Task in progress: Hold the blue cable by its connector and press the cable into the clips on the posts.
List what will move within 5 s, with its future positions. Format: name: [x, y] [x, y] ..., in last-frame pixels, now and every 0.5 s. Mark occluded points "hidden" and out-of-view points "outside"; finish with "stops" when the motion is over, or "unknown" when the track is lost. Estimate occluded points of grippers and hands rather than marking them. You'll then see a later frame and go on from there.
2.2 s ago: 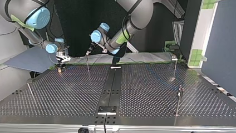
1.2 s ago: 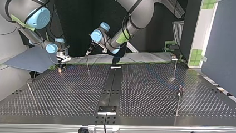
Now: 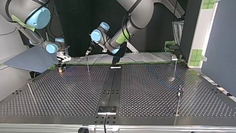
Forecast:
robot's left gripper: [88, 52] [88, 52] [90, 54] [90, 57] [93, 58] [96, 56] [99, 53] [102, 48] [106, 43] [109, 38] [111, 32]

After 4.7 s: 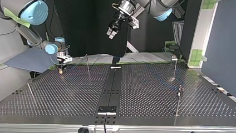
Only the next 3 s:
robot's left gripper: [110, 36] [113, 31] stops

